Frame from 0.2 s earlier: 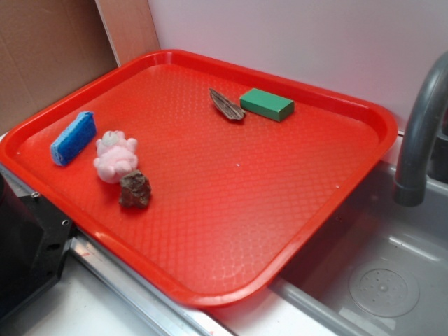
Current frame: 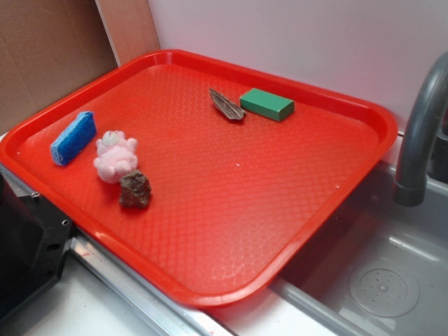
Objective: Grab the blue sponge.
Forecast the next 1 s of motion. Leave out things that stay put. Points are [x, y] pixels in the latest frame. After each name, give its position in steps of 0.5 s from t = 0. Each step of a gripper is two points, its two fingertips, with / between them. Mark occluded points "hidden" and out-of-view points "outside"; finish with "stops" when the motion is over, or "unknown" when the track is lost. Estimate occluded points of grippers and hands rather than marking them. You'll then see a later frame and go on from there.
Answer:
robot's right gripper: outside [7, 28]/[52, 32] [51, 108]/[97, 105]

